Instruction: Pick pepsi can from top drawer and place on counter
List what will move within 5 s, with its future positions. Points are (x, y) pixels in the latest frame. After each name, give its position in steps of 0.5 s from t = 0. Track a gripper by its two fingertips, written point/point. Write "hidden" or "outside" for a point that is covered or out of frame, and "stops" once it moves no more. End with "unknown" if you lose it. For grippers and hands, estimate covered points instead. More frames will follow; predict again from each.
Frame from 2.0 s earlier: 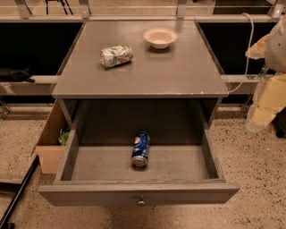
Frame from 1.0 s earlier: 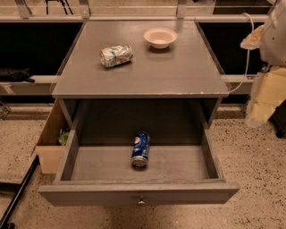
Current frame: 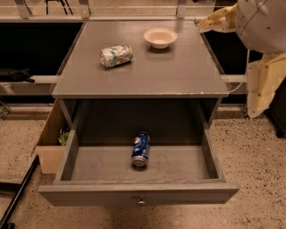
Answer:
robot gripper with yellow fingers: (198, 30)/(252, 117) (194, 25)/(252, 113) (182, 27)/(244, 107) (171, 27)/(237, 101) (165, 21)/(236, 98) (154, 8)/(233, 93) (153, 8)/(233, 93) (144, 34)/(218, 107) (142, 57)/(203, 121) (142, 60)/(202, 122) (141, 68)/(196, 124)

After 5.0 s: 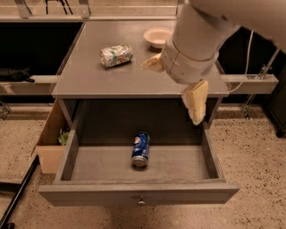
robot gripper with yellow fingers: (141, 68)/(196, 124) (143, 77)/(192, 128) (143, 77)/(195, 127) (140, 74)/(198, 120) (135, 87)/(193, 126) (128, 100)/(185, 133) (122, 105)/(181, 132) (120, 103)/(180, 130) (114, 106)/(177, 131) (111, 125)/(167, 143) (109, 136)/(162, 149)

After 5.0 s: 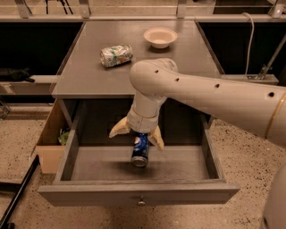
robot gripper with yellow fingers: (109, 136)/(162, 149) (111, 134)/(165, 151) (112, 132)/(165, 151) (113, 138)/(166, 153) (112, 148)/(163, 161) (112, 147)/(163, 161) (111, 146)/(161, 161) (103, 140)/(152, 154) (105, 139)/(153, 153) (112, 140)/(159, 155) (114, 140)/(160, 156)

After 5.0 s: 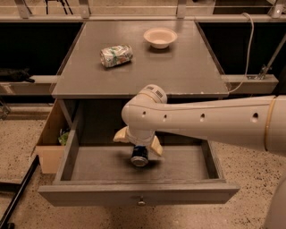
blue pepsi can: (141, 149) (140, 149) (138, 149) (139, 148) (141, 148) (148, 145) (164, 140) (169, 136) (182, 129) (183, 128) (183, 121)
robot gripper with yellow fingers: (114, 140)/(160, 156) (120, 143)/(154, 155) (127, 145)/(147, 152) (128, 144)/(148, 151) (130, 143)/(150, 150) (137, 140)/(157, 148) (153, 134)/(175, 144) (158, 129)/(180, 141) (170, 121)/(195, 135) (170, 119)/(196, 133) (171, 113)/(195, 127)

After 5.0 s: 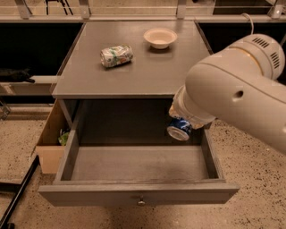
blue pepsi can: (183, 121) (195, 102) (197, 95) (193, 94) (188, 88) (184, 83) (179, 67) (182, 68) (173, 59) (162, 52) (160, 58)
robot gripper with yellow fingers: (171, 113)/(195, 127) (184, 93)/(208, 108) (186, 87)/(209, 102) (182, 85)/(205, 100) (178, 80)/(200, 94) (174, 74)/(196, 89) (170, 59)/(189, 72) (173, 60)/(193, 74) (164, 52)/(183, 65) (154, 45)/(171, 57) (152, 50)/(170, 63)

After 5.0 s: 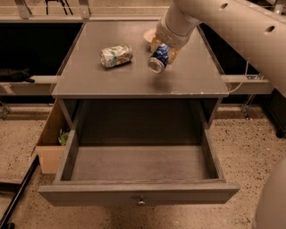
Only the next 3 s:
blue pepsi can: (160, 58) (159, 63) (159, 65) (156, 63) (155, 63) (156, 64) (156, 66)
robot gripper with yellow fingers: (152, 50)/(170, 63) (152, 55)/(169, 67) (151, 56)/(169, 68) (148, 55)/(166, 68) (152, 48)/(178, 68) (159, 37)/(198, 68) (167, 27)/(217, 68)

